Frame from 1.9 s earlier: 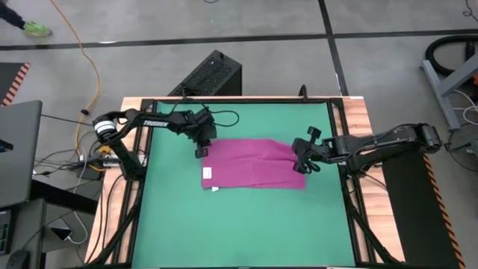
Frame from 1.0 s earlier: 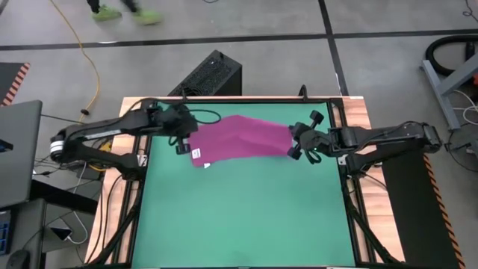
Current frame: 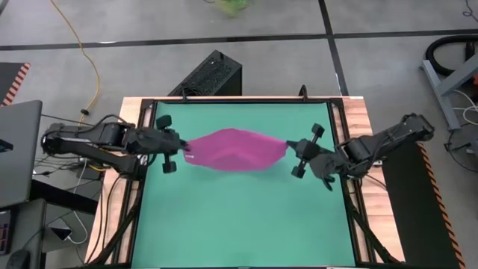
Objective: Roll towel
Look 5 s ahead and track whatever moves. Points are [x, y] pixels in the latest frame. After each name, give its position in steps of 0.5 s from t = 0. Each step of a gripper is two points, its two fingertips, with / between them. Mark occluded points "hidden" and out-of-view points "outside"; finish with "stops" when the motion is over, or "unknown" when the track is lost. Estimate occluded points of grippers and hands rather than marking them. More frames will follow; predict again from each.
magenta towel: [235, 149] [230, 166] [232, 165] [236, 158] [238, 158] [237, 158] [233, 159] [229, 159] [229, 162] [230, 168] [230, 166]
robot's left gripper: [190, 143]/[190, 143] [190, 151]/[190, 151] [187, 146]/[187, 146] [189, 139]/[190, 142] [197, 142]/[199, 150] [209, 169]/[209, 169] [200, 180]/[200, 180] [184, 161]/[184, 161] [206, 165]/[206, 165] [200, 160]/[200, 160] [211, 162]/[211, 162]
robot's right gripper: [287, 142]/[287, 142] [280, 151]/[280, 151] [275, 146]/[275, 146] [280, 132]/[281, 131] [279, 128]/[281, 124] [278, 148]/[280, 144] [276, 152]/[278, 149] [264, 146]/[266, 144] [265, 167]/[265, 167] [261, 194]/[261, 193] [240, 166]/[240, 166]

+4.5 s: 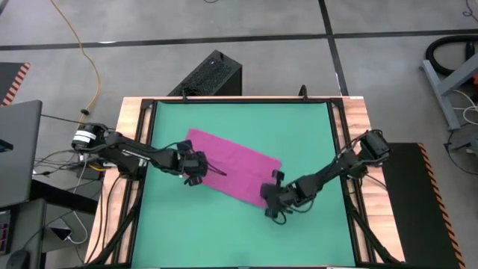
magenta towel: [230, 168] [230, 166] [230, 164] [231, 163] [238, 165] [244, 167] [241, 168] [233, 173] stops
robot's left gripper: [200, 160]/[200, 160] [211, 162]/[211, 162] [209, 171]/[209, 171] [205, 174]/[205, 174] [205, 163]/[205, 163] [213, 171]/[213, 171] [217, 178]/[217, 178] [217, 189]/[217, 189] [217, 197]/[217, 198] [227, 206]/[227, 206] [205, 201]/[205, 201]
robot's right gripper: [261, 194]/[261, 193] [240, 166]/[240, 166] [221, 152]/[221, 151] [235, 142]/[235, 142] [245, 152]/[245, 152] [260, 160]/[260, 159] [275, 181]/[275, 181] [245, 190]/[245, 190] [261, 187]/[261, 186] [260, 192]/[260, 192] [259, 195]/[259, 194]

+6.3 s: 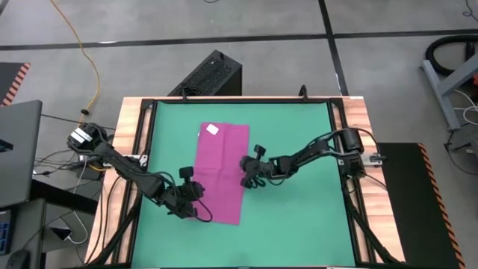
magenta towel: [220, 173] [235, 164] stops
robot's left gripper: [206, 190]/[206, 190] [209, 192]/[209, 192] [214, 195]/[214, 195] [205, 195]/[205, 195] [203, 196]/[202, 198] [203, 191]/[202, 198] [204, 187]/[203, 195] [204, 186]/[203, 194] [203, 185]/[203, 193] [209, 196]/[208, 204] [215, 203]/[212, 212]
robot's right gripper: [241, 164]/[241, 164] [254, 154]/[254, 153] [252, 166]/[253, 165] [274, 188]/[275, 187] [259, 208]/[260, 201] [258, 220]/[256, 208] [260, 216]/[258, 204] [262, 214]/[260, 202] [262, 207]/[261, 203] stops

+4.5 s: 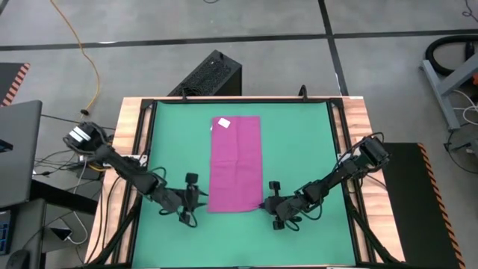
robot's left gripper: [209, 196]/[208, 204] [215, 203]/[212, 212] [210, 202]/[209, 208] [211, 209]/[211, 209] [214, 205]/[214, 205] [214, 195]/[214, 195] [213, 194]/[213, 199] [211, 184]/[210, 191] [220, 194]/[220, 195] stops
robot's right gripper: [262, 205]/[262, 204] [262, 205]/[262, 205] [262, 206]/[262, 205] [260, 213]/[260, 213] [260, 209]/[260, 209] [260, 198]/[260, 198] [262, 199]/[262, 199] [262, 199]/[262, 199] [263, 199]/[263, 198] [262, 195]/[263, 190] [262, 208]/[262, 196]

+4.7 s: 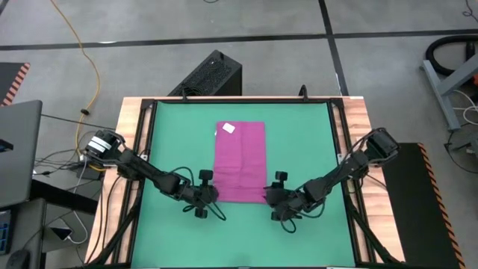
robot's left gripper: [218, 195]/[218, 195] [217, 195]/[217, 195] [216, 195]/[216, 195] [215, 195]/[215, 195] [216, 196]/[216, 196] [220, 191]/[220, 191] [216, 195]/[216, 195] [215, 197]/[215, 197] [215, 198]/[215, 198] [214, 203]/[214, 203] [214, 216]/[214, 216]
robot's right gripper: [263, 197]/[264, 189] [260, 210]/[260, 199] [258, 203]/[258, 192] [262, 203]/[263, 195] [263, 200]/[263, 200] [262, 206]/[262, 206] [259, 203]/[259, 202] [261, 192]/[261, 192] stops

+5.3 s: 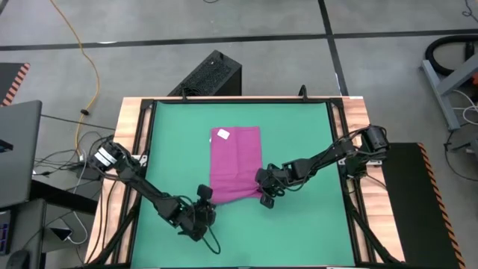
robot's left gripper: [217, 207]/[217, 207] [217, 201]/[217, 201] [219, 191]/[219, 191] [216, 185]/[216, 185] [216, 188]/[216, 188] [213, 188]/[213, 188] [212, 188]/[212, 188] [211, 191]/[211, 191] [219, 187]/[219, 187] stops
robot's right gripper: [258, 193]/[258, 193] [258, 193]/[258, 193] [258, 193]/[258, 193] [258, 194]/[258, 194] [258, 194]/[258, 193] [257, 185]/[259, 180] [252, 192]/[252, 187] [248, 191]/[249, 187] [248, 192]/[249, 189] [247, 193]/[247, 189] [245, 187]/[246, 183]

